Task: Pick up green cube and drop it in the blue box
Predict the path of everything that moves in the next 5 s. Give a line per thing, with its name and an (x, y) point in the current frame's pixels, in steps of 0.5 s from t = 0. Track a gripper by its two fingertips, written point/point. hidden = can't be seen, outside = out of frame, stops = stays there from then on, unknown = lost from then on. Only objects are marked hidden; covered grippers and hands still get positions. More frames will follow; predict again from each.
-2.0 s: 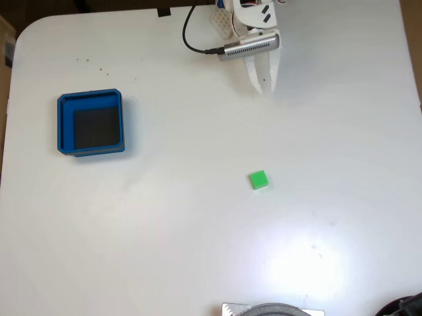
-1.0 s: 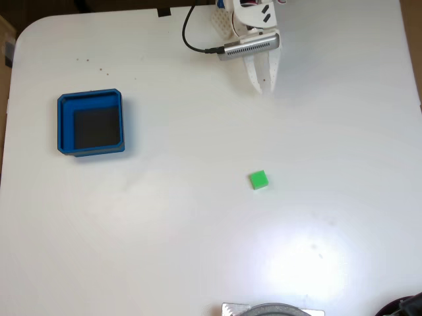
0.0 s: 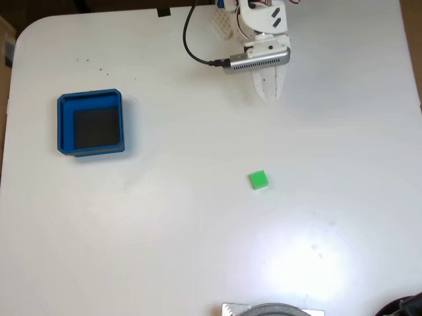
gripper: (276, 101)/(275, 101) (275, 116)/(274, 116) (275, 120)/(274, 120) (254, 142)/(253, 142) (256, 156)/(255, 156) (256, 165)/(255, 165) (259, 166)/(258, 166) (258, 168)/(253, 169) (267, 168)/(257, 171) (267, 168)/(251, 173) (268, 171)/(251, 176)

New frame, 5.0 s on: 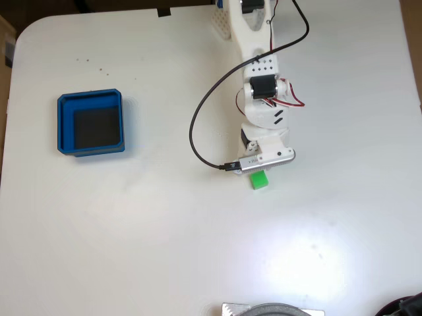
green cube: (258, 180) (258, 180) (258, 180) (258, 180) (258, 180) (258, 180) (260, 179) (262, 179) (265, 179) (262, 179) (239, 178)
gripper: (268, 171)/(251, 176) (269, 176)/(251, 182) (271, 175)/(253, 181) (274, 180)/(257, 186) (274, 180)/(256, 187) (274, 180)/(256, 187) (274, 180)/(256, 187) (274, 180)/(264, 184) (273, 180)/(268, 182) (273, 180)/(268, 182) (251, 181)/(246, 182)

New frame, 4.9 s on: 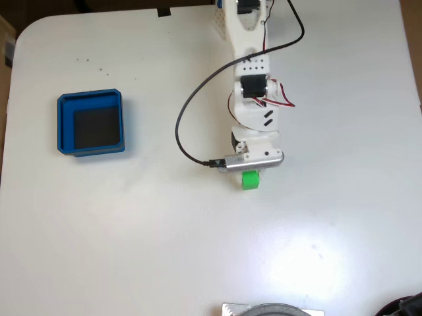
green cube: (251, 180) (195, 170) (139, 149) (101, 123) (86, 109) (89, 114) (92, 127) (93, 132) stops
gripper: (259, 182)/(254, 183) (206, 177)/(200, 176) (142, 155)/(136, 153) (102, 131)/(98, 128) (82, 113)/(79, 109) (91, 121)/(88, 117) (92, 122)/(87, 116) (91, 122)/(86, 115) (95, 99)/(92, 95) (116, 74)/(115, 73) (138, 58)/(138, 57)

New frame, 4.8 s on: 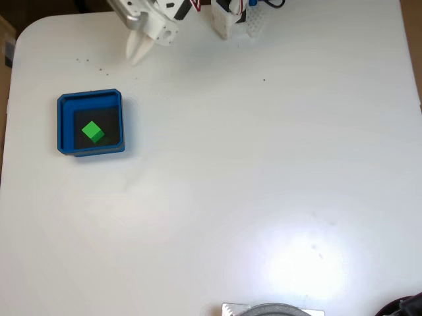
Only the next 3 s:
gripper: (131, 64)/(130, 63) (148, 54)/(147, 53) (153, 53)/(153, 52) (149, 59)/(149, 59) (180, 77)/(179, 77) (213, 88)/(212, 88) (260, 90)/(259, 90)

